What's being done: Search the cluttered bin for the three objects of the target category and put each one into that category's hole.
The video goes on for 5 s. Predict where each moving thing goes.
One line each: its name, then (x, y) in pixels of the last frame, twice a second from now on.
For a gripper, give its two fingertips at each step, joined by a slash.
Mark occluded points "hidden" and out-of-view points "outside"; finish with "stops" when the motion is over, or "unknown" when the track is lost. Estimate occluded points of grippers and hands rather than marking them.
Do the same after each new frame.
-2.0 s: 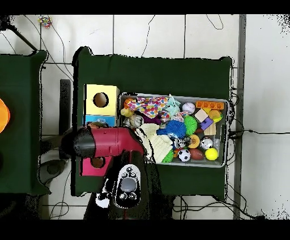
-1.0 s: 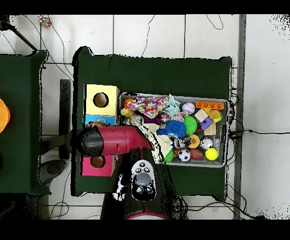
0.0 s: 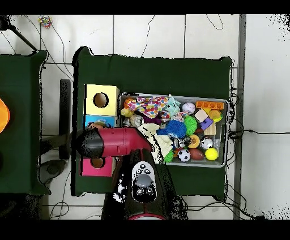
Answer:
gripper: (107, 126)/(107, 126) (107, 126)/(107, 126) (108, 130)/(108, 130) (107, 134)/(107, 134) (107, 135)/(107, 135) (107, 137)/(107, 137) (104, 138)/(104, 138) (98, 139)/(98, 139) (94, 138)/(94, 138) (90, 139)/(90, 139) (85, 142)/(85, 142)

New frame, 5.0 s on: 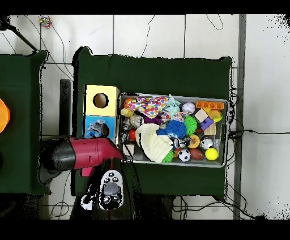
gripper: (85, 142)/(85, 142) (84, 142)/(84, 142) (83, 141)/(83, 141) (82, 140)/(82, 140) (80, 138)/(80, 138) (79, 136)/(79, 136) (79, 133)/(79, 133) (82, 132)/(82, 132) (84, 131)/(84, 131) (84, 129)/(84, 129) (84, 129)/(84, 129)

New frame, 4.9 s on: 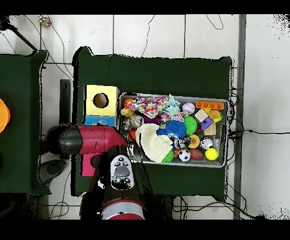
gripper: (84, 129)/(84, 129) (83, 126)/(83, 126) (82, 125)/(82, 125) (86, 125)/(86, 125) (92, 124)/(92, 124) (93, 124)/(93, 124) (93, 124)/(93, 124) (97, 123)/(97, 123) (98, 123)/(98, 123) (98, 123)/(98, 123) (93, 122)/(93, 122)

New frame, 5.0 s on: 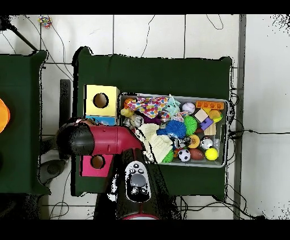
gripper: (93, 122)/(93, 122) (89, 121)/(89, 121) (91, 123)/(91, 123) (99, 124)/(99, 124) (101, 125)/(101, 125) (101, 126)/(101, 126) (102, 132)/(102, 132) (101, 137)/(101, 137) (101, 137)/(101, 137) (100, 137)/(100, 137) (99, 138)/(99, 138)

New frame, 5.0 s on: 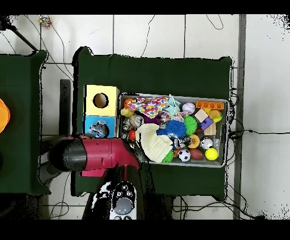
gripper: (98, 138)/(98, 138) (97, 134)/(97, 134) (97, 130)/(97, 130) (99, 129)/(99, 129) (100, 127)/(100, 127) (100, 125)/(100, 125) stops

